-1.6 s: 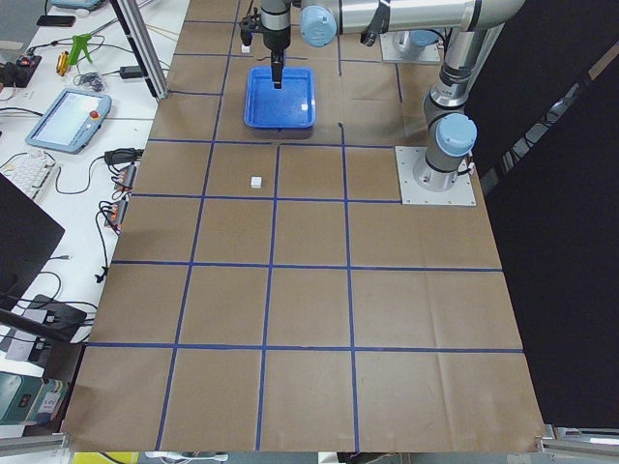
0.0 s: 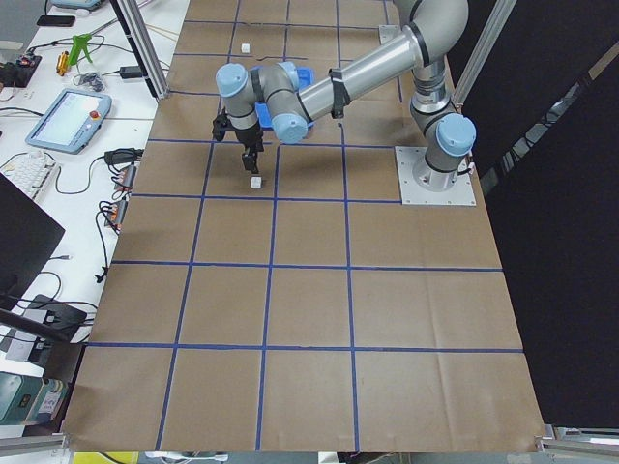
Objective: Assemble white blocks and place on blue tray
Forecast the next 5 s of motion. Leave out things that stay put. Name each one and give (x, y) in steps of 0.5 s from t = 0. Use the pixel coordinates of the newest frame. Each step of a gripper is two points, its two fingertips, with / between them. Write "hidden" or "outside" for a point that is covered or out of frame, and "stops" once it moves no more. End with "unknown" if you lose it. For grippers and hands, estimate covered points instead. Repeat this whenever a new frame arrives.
white block: (256, 182) (256, 182) (256, 182) (256, 182) (256, 182) (254, 179) (261, 145) (271, 115) (282, 103) (290, 95) (290, 96)
white block: (246, 48) (246, 48) (246, 48) (246, 48) (246, 48) (246, 48) (246, 48) (246, 48) (247, 48) (248, 45) (250, 36)
robot's left gripper: (257, 173)/(261, 152) (253, 192)/(258, 172) (254, 190)/(260, 170) (259, 191)/(264, 174) (259, 189)/(262, 177) (255, 184)/(258, 176) (259, 150)/(265, 144) (268, 110)/(277, 108) (281, 97)/(289, 97) (291, 100)/(299, 99) (292, 102)/(300, 101)
robot's right gripper: outside outside outside (257, 9)/(236, 9) (259, 29)/(239, 30) (261, 42)/(241, 42) (260, 46)/(241, 46) (259, 48)/(240, 47) (258, 49)/(241, 48) (253, 50)/(246, 49) (251, 42)/(244, 41)

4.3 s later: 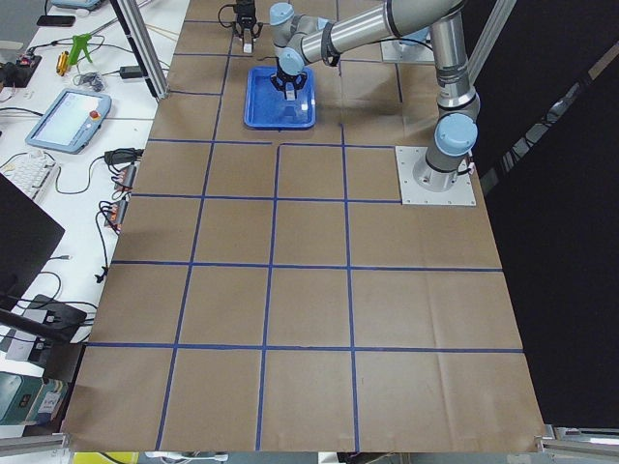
white block: (248, 47) (249, 39) (251, 31) (253, 22) (255, 22) (258, 24) (266, 32) (272, 48) (277, 65) (282, 79) (287, 86)
robot's left gripper: (288, 99)/(296, 99) (292, 102)/(300, 101) (289, 99)/(297, 98) (287, 100)/(295, 99) (282, 100)/(299, 98) (277, 91)/(299, 90) (278, 69)/(302, 67) (293, 52)/(316, 46) (308, 49)/(319, 36) (315, 51)/(319, 34) (313, 52)/(318, 35)
robot's right gripper: (254, 50)/(246, 50) (251, 46)/(244, 46) (255, 30)/(247, 30) (259, 24)/(251, 24) (260, 23)/(252, 23) (264, 27)/(256, 27) (273, 34)/(265, 34) (277, 46)/(269, 47) (282, 67)/(274, 67) (289, 82)/(281, 81) (293, 88)/(285, 87)

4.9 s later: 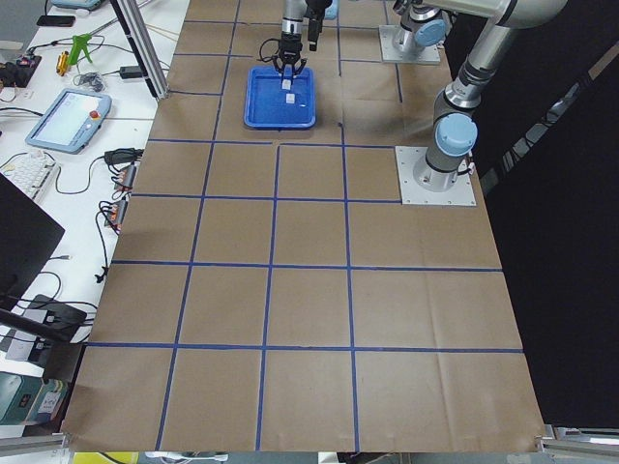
robot's right gripper: (292, 87)/(284, 85) (295, 91)/(287, 90) (296, 92)/(288, 91) (295, 93)/(287, 92) stops

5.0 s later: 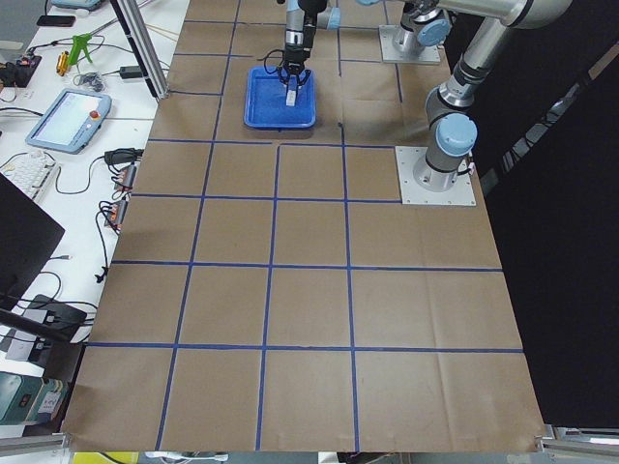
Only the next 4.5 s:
robot's right gripper: (297, 97)/(289, 97) (297, 97)/(289, 97) (298, 98)/(289, 97) (303, 97)/(285, 95) (300, 92)/(279, 89) (295, 77)/(274, 74) (293, 51)/(274, 47) (292, 22)/(283, 12) outside outside

